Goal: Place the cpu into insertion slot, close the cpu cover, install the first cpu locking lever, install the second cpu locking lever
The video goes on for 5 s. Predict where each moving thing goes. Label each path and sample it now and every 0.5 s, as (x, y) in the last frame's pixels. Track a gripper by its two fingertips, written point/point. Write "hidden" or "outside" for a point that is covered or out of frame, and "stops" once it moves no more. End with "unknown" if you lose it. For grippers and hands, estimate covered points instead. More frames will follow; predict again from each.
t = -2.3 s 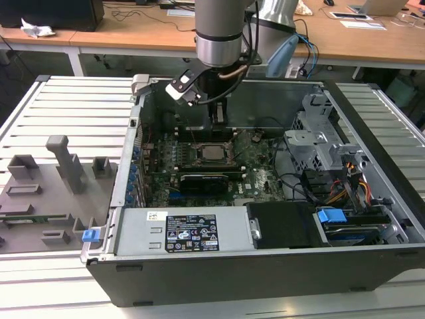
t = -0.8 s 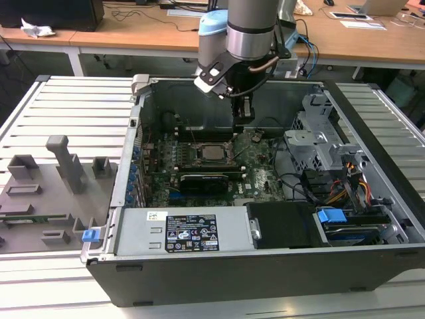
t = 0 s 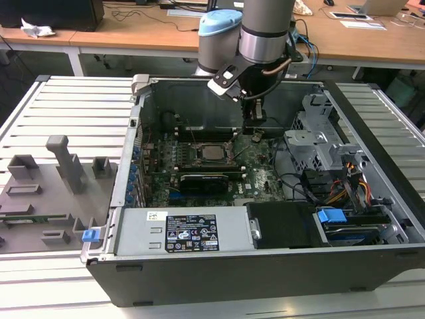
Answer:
metal cpu cover: (240, 144) (240, 144) (240, 144) (239, 143) (238, 143) (237, 143) (235, 142) (232, 142) (229, 142) (225, 145) (222, 147)
gripper: (247, 134)/(247, 134) (253, 134)/(253, 134) (256, 135)/(256, 135) (256, 138)/(256, 138) (254, 139)/(254, 139) (251, 139)/(251, 139) (246, 139)/(246, 139) (244, 139)/(244, 139) (242, 139)/(242, 139) (239, 139)/(239, 139) (234, 140)/(234, 140)

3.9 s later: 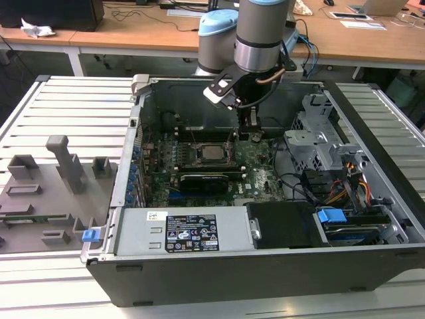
metal cpu cover: (230, 142) (226, 144) (222, 147) (219, 149) (215, 152) stops
gripper: (243, 139)/(243, 139) (239, 139)/(239, 139) (235, 140)/(235, 140) (232, 141)/(232, 141) (230, 143)/(230, 143) (223, 144)/(223, 143) (217, 144)/(217, 144) (215, 144)/(215, 144) (213, 144)/(213, 144) (213, 143)/(213, 143) (213, 139)/(213, 138)

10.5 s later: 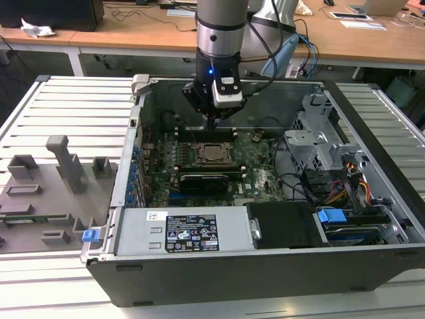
gripper: (211, 129)/(211, 129) (211, 130)/(210, 130) (210, 130)/(210, 130) (210, 130)/(209, 130) (209, 131)/(209, 131) (206, 131)/(205, 131) (206, 131)/(206, 131) (206, 132)/(206, 132) (200, 132)/(200, 132) (193, 132)/(193, 132) (186, 132)/(186, 132)

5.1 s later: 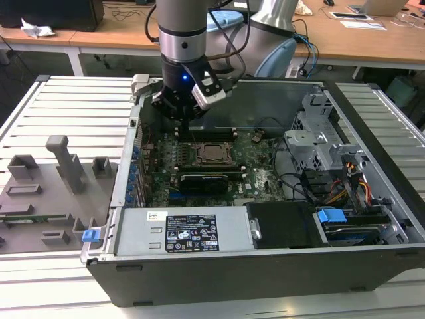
metal cpu locking lever: (193, 135) (193, 135) (193, 135) (193, 135) (193, 135) (193, 135) (194, 134) (196, 134) (202, 136) (209, 138) (209, 138)
gripper: (185, 133)/(185, 133) (184, 131)/(184, 131) (183, 130)/(183, 130) (183, 128)/(183, 128) (183, 128)/(183, 128) (184, 128)/(184, 128) (187, 128)/(187, 128) (193, 129)/(192, 129) (199, 130)/(199, 130) (208, 131)/(208, 131) (209, 129)/(209, 129)

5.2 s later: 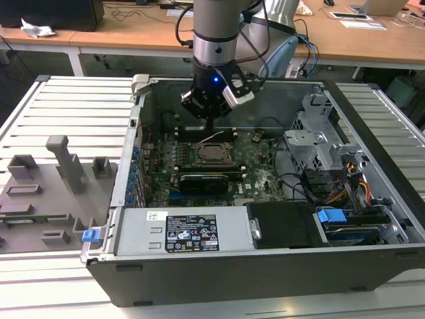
gripper: (209, 130)/(209, 130) (209, 130)/(208, 130) (209, 131)/(208, 131) (208, 131)/(208, 131) (210, 133)/(209, 133) (211, 133)/(211, 133) (212, 134)/(212, 134) (214, 135)/(214, 135) (216, 136)/(216, 136) (218, 137)/(218, 137) (219, 138)/(219, 138)

